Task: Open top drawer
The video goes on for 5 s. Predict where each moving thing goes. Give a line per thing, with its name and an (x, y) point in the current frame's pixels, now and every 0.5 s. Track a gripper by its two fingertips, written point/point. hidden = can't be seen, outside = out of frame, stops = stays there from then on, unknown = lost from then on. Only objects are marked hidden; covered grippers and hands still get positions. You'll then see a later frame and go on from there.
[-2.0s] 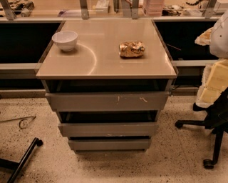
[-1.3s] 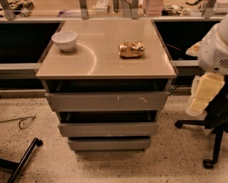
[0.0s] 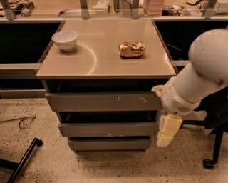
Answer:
robot gripper: (152, 89)/(161, 145) (140, 100)/(150, 153) (139, 98)/(149, 150) (136, 95)/(145, 144) (129, 88)/(135, 132) (128, 88)/(134, 131) (126, 90)/(131, 130) (125, 90)/(130, 131) (124, 91)/(130, 132) (123, 94)/(130, 134) (123, 95)/(130, 135)

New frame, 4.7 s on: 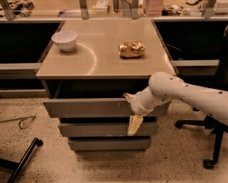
robot gripper: (123, 94)/(130, 134) (123, 96)/(131, 136) (123, 97)/(131, 138) (123, 98)/(131, 139) (123, 99)/(130, 141) (124, 101)/(131, 144) (130, 111)/(134, 160) (133, 116)/(135, 168) (126, 106)/(130, 155) (120, 96)/(125, 142) (117, 98)/(123, 140)

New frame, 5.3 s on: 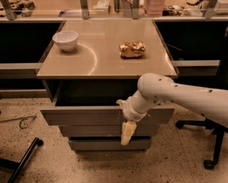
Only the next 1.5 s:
gray drawer: (107, 103) (107, 105) (107, 112) (107, 117)
robot gripper: (117, 102)/(124, 144) (117, 106)/(125, 149) (118, 115)/(129, 162) (118, 122)/(131, 170)

